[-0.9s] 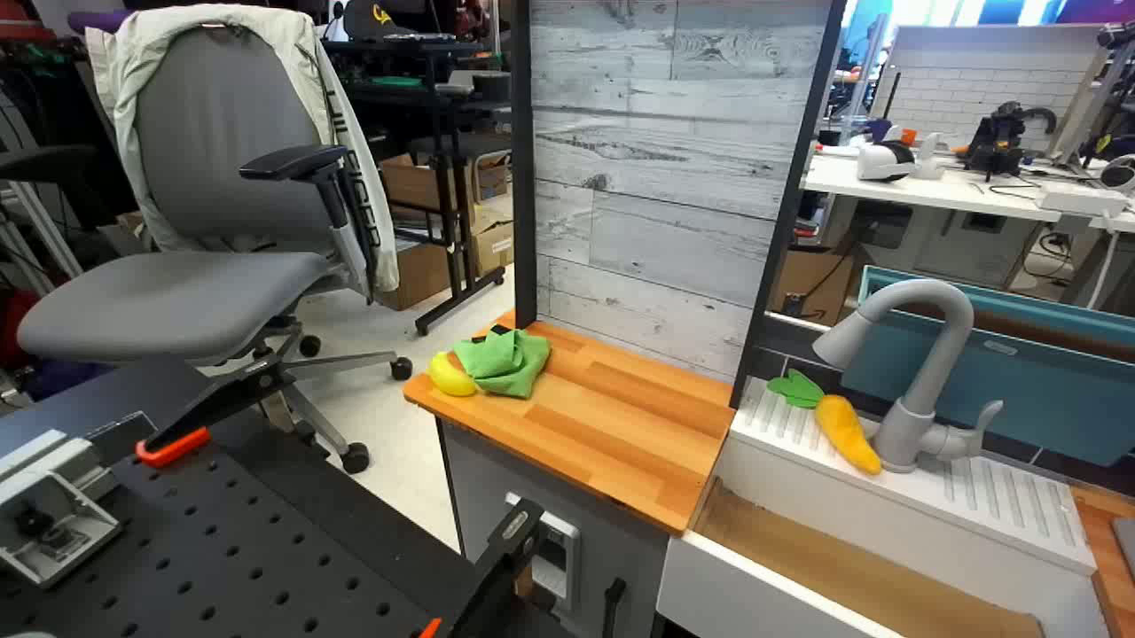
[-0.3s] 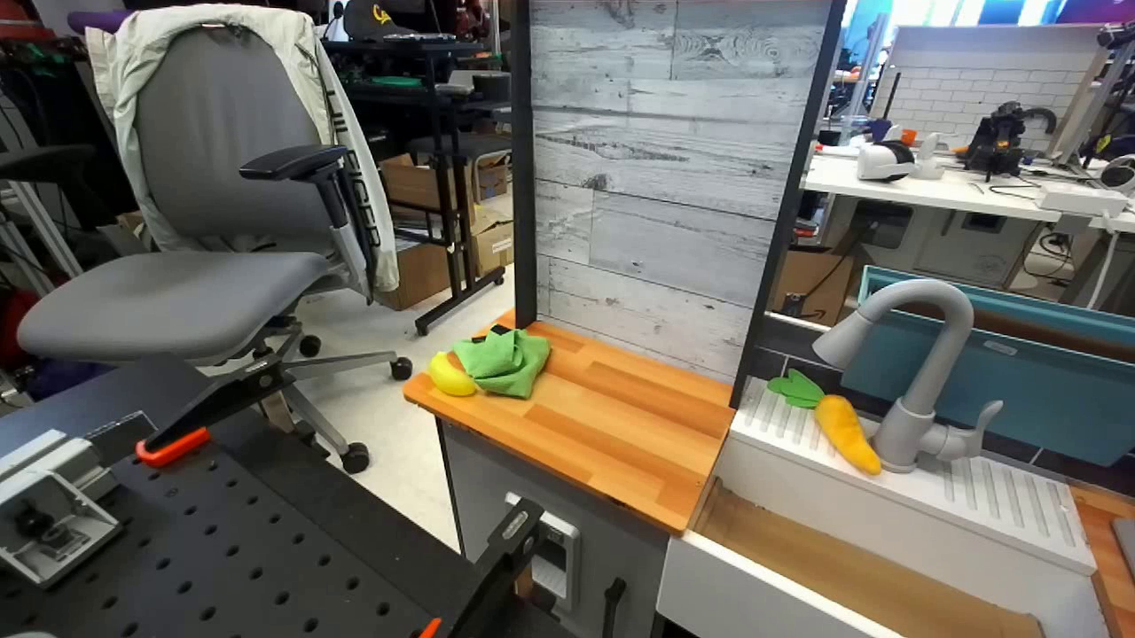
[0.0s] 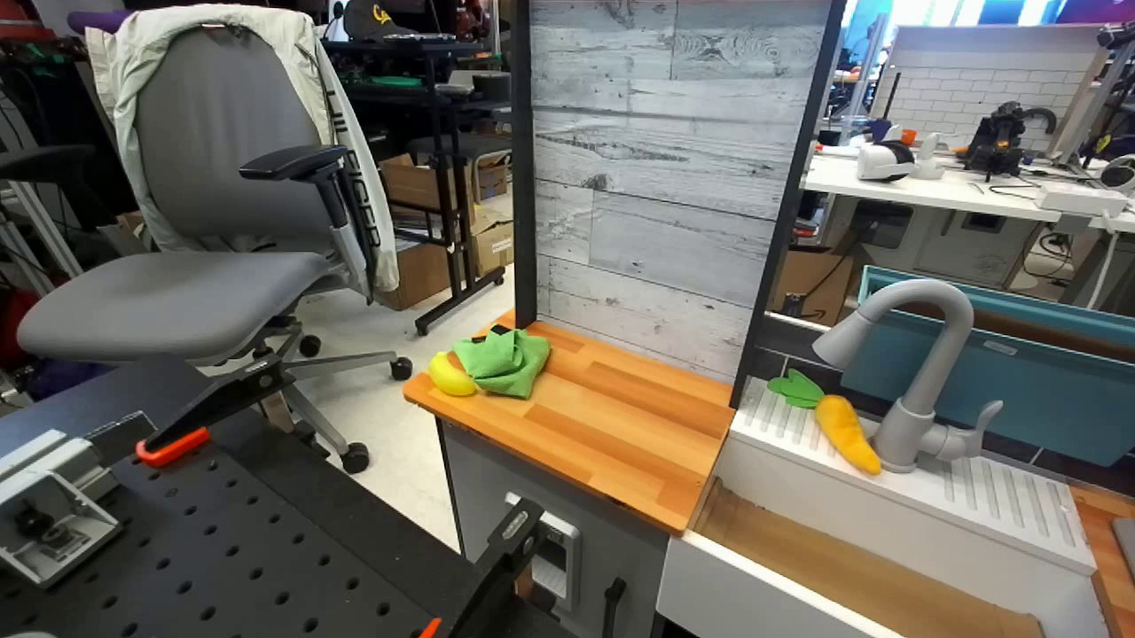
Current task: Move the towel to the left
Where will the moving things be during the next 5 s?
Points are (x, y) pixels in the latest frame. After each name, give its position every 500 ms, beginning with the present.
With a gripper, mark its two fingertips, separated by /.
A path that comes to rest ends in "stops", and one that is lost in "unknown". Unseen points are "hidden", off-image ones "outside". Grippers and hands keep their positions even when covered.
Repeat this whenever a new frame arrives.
green towel: (504, 362) (504, 362) (504, 362) (504, 362) (504, 362) (503, 362) (501, 362) (511, 363) (545, 373) (599, 403) (638, 425)
gripper: outside outside/(558, 4) (532, 198)/(477, 169) (496, 271)/(463, 240) (507, 305)/(485, 276) (527, 350)/(508, 321) (537, 373)/(518, 344) (551, 379)/(531, 351) (587, 389)/(565, 360) (643, 419)/(615, 386) (705, 470)/(670, 428)

